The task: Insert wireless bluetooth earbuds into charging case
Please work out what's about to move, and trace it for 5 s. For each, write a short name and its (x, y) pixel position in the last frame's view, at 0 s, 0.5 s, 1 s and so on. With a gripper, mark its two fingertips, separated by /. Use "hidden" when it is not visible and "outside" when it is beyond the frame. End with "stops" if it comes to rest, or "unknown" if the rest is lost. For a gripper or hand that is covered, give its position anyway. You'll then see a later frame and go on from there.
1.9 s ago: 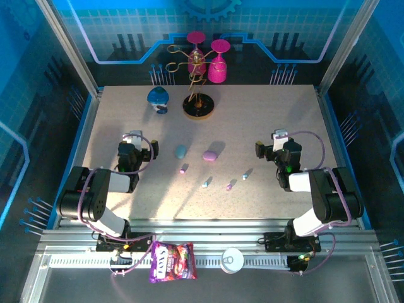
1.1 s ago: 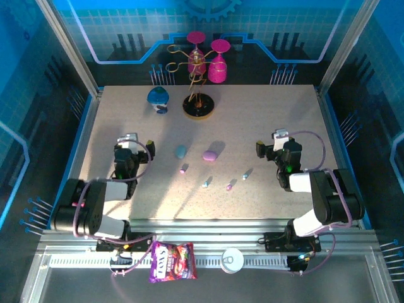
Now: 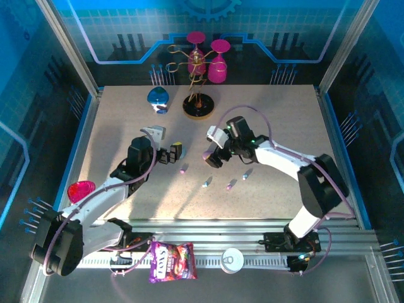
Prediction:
pink charging case: (210, 156) (210, 156) (217, 154) (223, 152) (223, 151) (224, 152) (228, 151) (234, 148) (234, 144) (236, 144) (237, 146)
robot's left gripper: (157, 136)/(178, 143) (156, 137)/(178, 144) (157, 137)/(178, 144) (160, 140)/(181, 148) (163, 141)/(184, 149) (166, 143)/(186, 151) (197, 145)/(213, 162) (222, 139)/(233, 154) (229, 140)/(237, 154) (232, 140)/(239, 154) (236, 141)/(241, 153)
robot's right gripper: (208, 158)/(219, 140) (202, 157)/(215, 142) (210, 151)/(227, 140) (217, 147)/(230, 142) (219, 148)/(231, 145) (220, 150)/(229, 148) (227, 144)/(234, 145) (236, 144)/(240, 149) (235, 139)/(237, 146) (238, 139)/(240, 145) (240, 143)/(242, 150)

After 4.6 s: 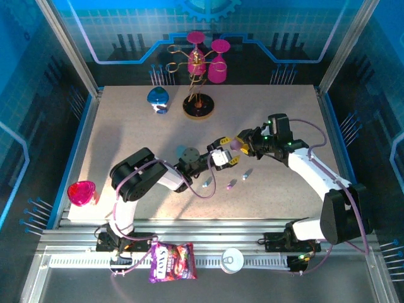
pink charging case: (237, 145) (237, 146) (238, 148) (231, 147) (222, 141) (220, 145) (219, 146) stops
robot's left gripper: (233, 140)/(240, 154) (236, 142)/(241, 153) (238, 144)/(241, 152) (229, 143)/(233, 150) (221, 138)/(222, 144) (220, 141)/(219, 148) (221, 144)/(219, 151) (219, 142)/(217, 155) (218, 143)/(217, 154) stops
robot's right gripper: (238, 139)/(241, 145) (240, 143)/(242, 150) (240, 141)/(244, 152) (251, 131)/(262, 139) (236, 152)/(246, 140) (223, 154)/(226, 142) (221, 154)/(224, 141) (222, 153)/(223, 146) (221, 152)/(223, 146) stops

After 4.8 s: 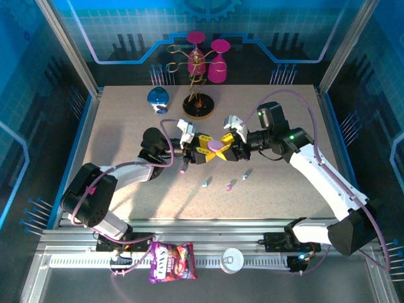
robot's right gripper: (219, 151)/(220, 145) (219, 154)/(222, 142) (221, 149)/(227, 137) (223, 148)/(232, 130) (218, 154)/(225, 135) (218, 154)/(225, 137) (221, 149)/(227, 135) (223, 141)/(226, 136) (224, 140)/(224, 140) (224, 137)/(224, 137) (224, 137)/(224, 137)

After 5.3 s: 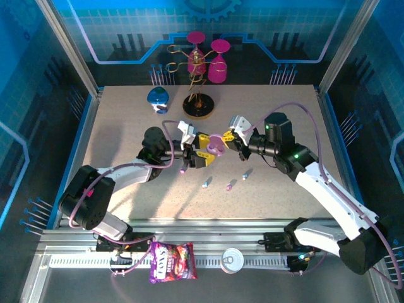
pink charging case: (216, 145) (216, 146) (216, 146) (216, 145) (213, 143) (207, 140) (204, 140) stops
robot's left gripper: (217, 142)/(216, 156) (217, 140)/(216, 156) (217, 145)/(216, 153) (217, 145)/(216, 152) (212, 142)/(212, 149) (205, 139)/(206, 146) (203, 139)/(204, 147) (202, 139)/(203, 147) stops
robot's right gripper: (224, 137)/(224, 137) (225, 138)/(225, 138) (225, 138)/(225, 138) (220, 144)/(228, 131) (235, 139)/(253, 125) (233, 164)/(250, 161) (217, 181)/(232, 177) (213, 184)/(227, 180) (220, 192)/(234, 188) (228, 184)/(239, 181) (226, 186)/(234, 183)

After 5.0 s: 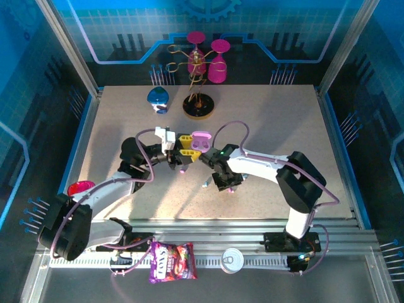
pink charging case: (201, 141) (201, 142) (200, 142) (200, 143) (201, 142) (201, 142) (203, 143) (206, 145) (209, 146) (213, 148) (215, 149)
pink earbud: (232, 190) (231, 190) (231, 190) (231, 190) (232, 185) (230, 175) (229, 167) (227, 162) (224, 159) (221, 156) (219, 153)
robot's left gripper: (199, 140)/(201, 149) (199, 141)/(200, 149) (199, 141)/(200, 149) (199, 141)/(200, 150) (199, 141)/(200, 149) (199, 141)/(200, 149) (200, 141)/(202, 149) (207, 147)/(208, 155) (213, 148)/(214, 155) stops
robot's right gripper: (226, 186)/(234, 184) (228, 188)/(234, 186) (229, 189)/(233, 187) (230, 189)/(233, 188) (233, 182)/(235, 182) (230, 170)/(231, 171) (229, 166)/(230, 167) (228, 156)/(229, 156) (222, 151)/(223, 152) stops

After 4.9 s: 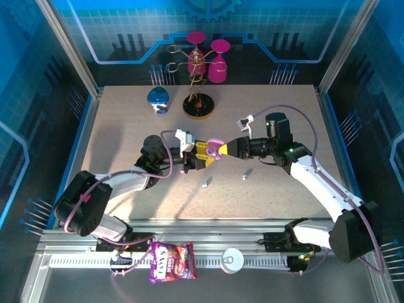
pink charging case: (215, 149) (216, 148) (216, 148) (206, 138) (202, 138) (199, 138) (196, 139) (196, 140) stops
pink earbud: (219, 153) (219, 153) (219, 153) (210, 141) (206, 142) (203, 142) (200, 143) (201, 144) stops
robot's left gripper: (214, 149)/(215, 156) (215, 148)/(215, 156) (215, 147)/(215, 155) (204, 136)/(206, 145) (199, 136)/(201, 145) (196, 139)/(198, 148) stops
robot's right gripper: (221, 150)/(222, 150) (221, 150)/(223, 151) (221, 150)/(226, 151) (224, 152)/(231, 152) (196, 166)/(206, 165) (183, 170)/(190, 165) (180, 170)/(186, 165) (181, 172)/(185, 169) (190, 173)/(193, 171) (226, 176)/(229, 175) (224, 173)/(233, 169)

